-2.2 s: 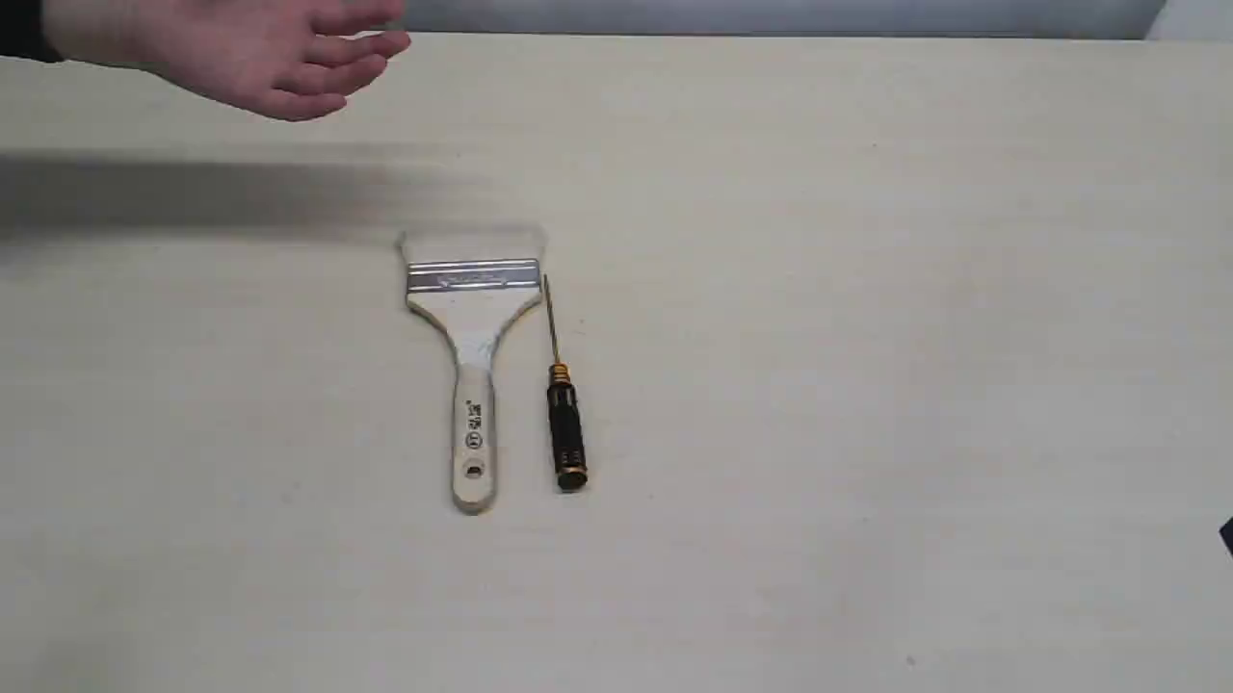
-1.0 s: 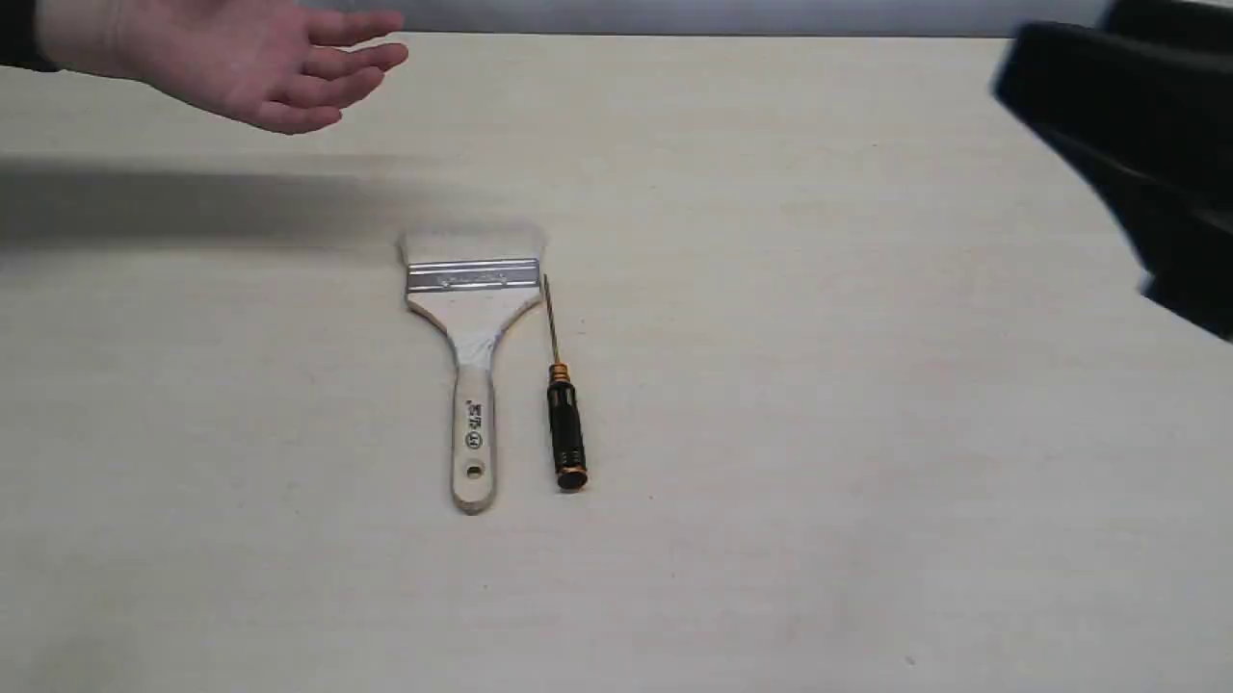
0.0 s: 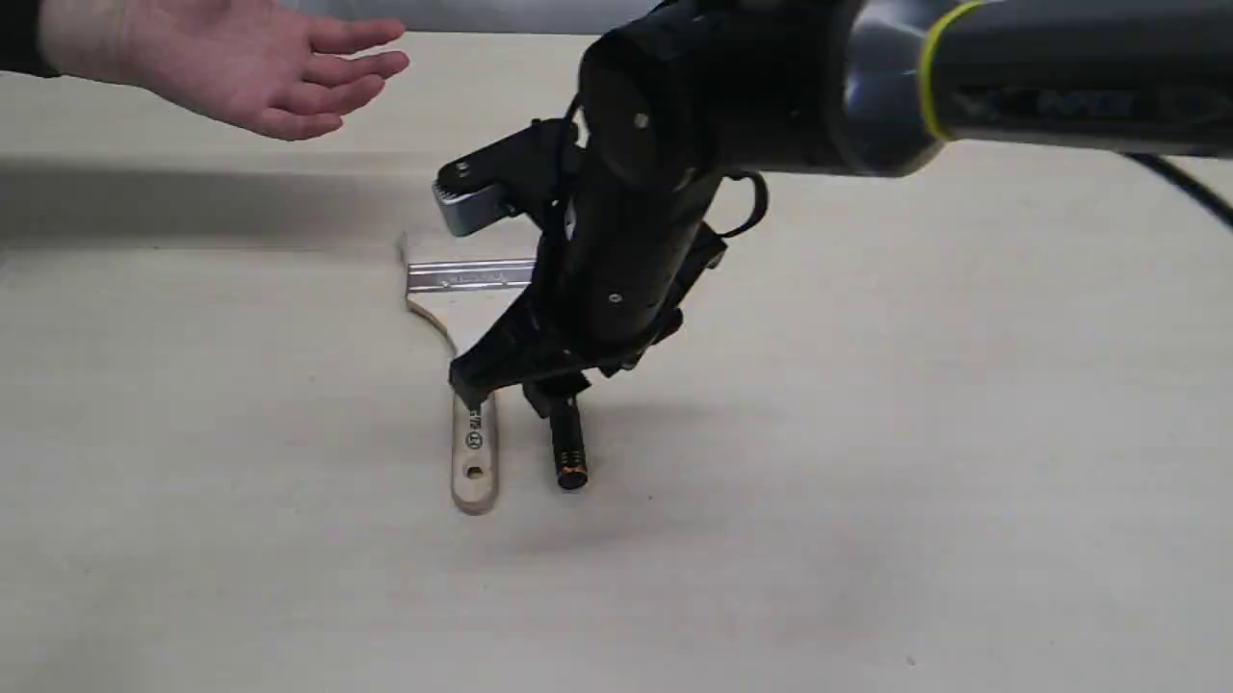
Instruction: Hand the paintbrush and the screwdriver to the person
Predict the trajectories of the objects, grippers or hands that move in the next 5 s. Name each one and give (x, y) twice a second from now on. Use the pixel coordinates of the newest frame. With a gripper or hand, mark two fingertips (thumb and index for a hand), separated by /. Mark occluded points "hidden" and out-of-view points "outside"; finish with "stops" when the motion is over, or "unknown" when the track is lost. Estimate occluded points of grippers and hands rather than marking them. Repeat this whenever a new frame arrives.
wide paintbrush with wooden handle: (472, 346) (443, 351) (325, 368) stops
black and gold screwdriver: (562, 397) (564, 397) (548, 346) (440, 148) (339, 155) (238, 162) hidden hidden hidden hidden hidden
person's hand: (300, 0)/(403, 29) (297, 0)/(403, 33) (288, 0)/(402, 45) (286, 6)/(400, 62) (287, 37)/(394, 132) (289, 67)/(388, 202) outside outside outside (335, 6)/(401, 92) (335, 4)/(401, 86)
robot's right gripper: (532, 405)/(598, 366) (545, 438)/(606, 404) (571, 412)/(599, 396) (391, 154)/(429, 135) (220, 113)/(258, 93) (202, 206)/(266, 166) (267, 144)/(336, 93) (339, 110)/(409, 50) (348, 310)/(413, 235) (385, 410)/(437, 342) (354, 407)/(406, 344)

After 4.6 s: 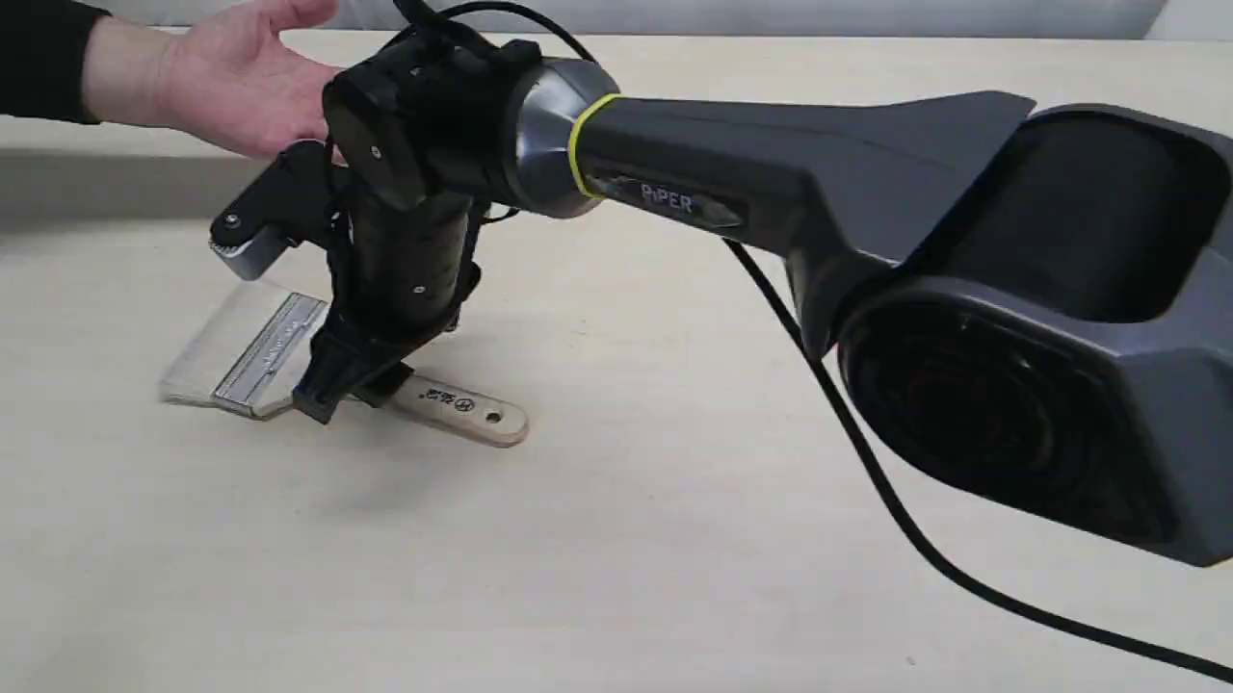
wide paintbrush with wooden handle: (324, 372) (324, 372) (322, 360) (212, 191) (227, 120) (192, 129) (4, 382) (7, 330) (6, 313) (3, 303) (2, 300)
person's hand: (335, 6)/(401, 92) (335, 4)/(401, 85) (335, 0)/(407, 79) (337, 10)/(430, 91) (340, 17)/(425, 143) (275, 43)/(341, 223) (6, 125)/(19, 377) outside outside outside outside
robot's right gripper: (371, 404)/(424, 336) (357, 420)/(409, 357) (361, 403)/(390, 369) (248, 242)/(289, 201) (203, 146)/(250, 115) outside outside outside outside outside outside

